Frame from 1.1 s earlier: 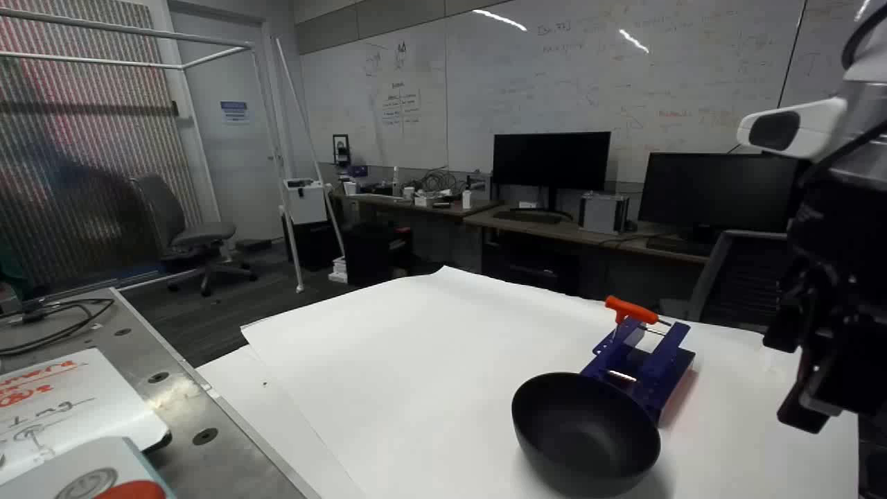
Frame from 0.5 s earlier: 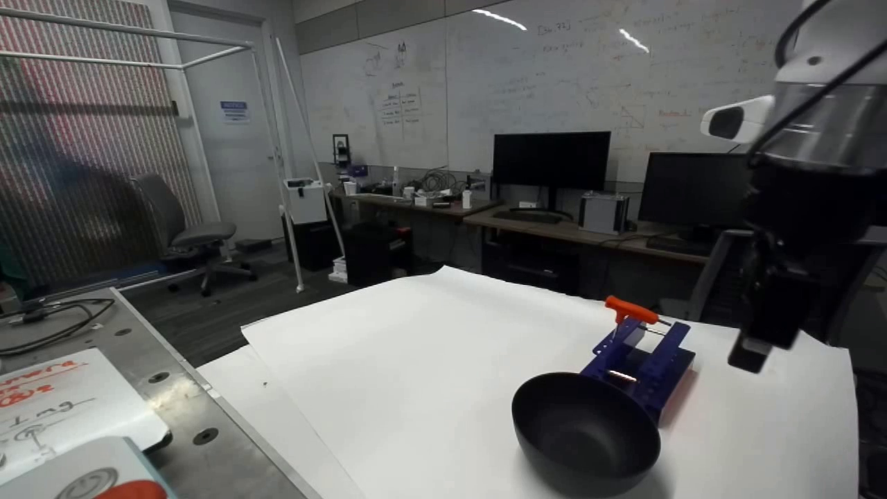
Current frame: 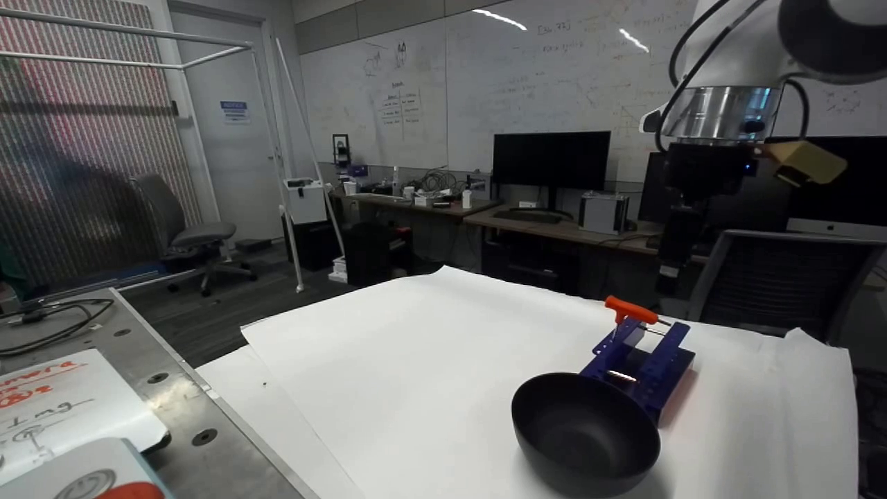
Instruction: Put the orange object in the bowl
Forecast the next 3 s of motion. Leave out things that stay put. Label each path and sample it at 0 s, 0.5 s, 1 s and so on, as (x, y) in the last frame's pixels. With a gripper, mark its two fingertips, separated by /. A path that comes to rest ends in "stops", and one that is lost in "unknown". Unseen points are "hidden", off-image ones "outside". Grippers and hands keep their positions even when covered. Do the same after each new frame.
orange T-handle hex key: (628, 315) (628, 315) (629, 316) (630, 310) (634, 296) (640, 280) (627, 353)
gripper: (674, 274)/(663, 295) (634, 293)/(620, 308) (623, 306)/(607, 318) (618, 320)/(612, 324) (618, 277)/(614, 279) (624, 269)/(621, 267) (614, 374)/(611, 375)

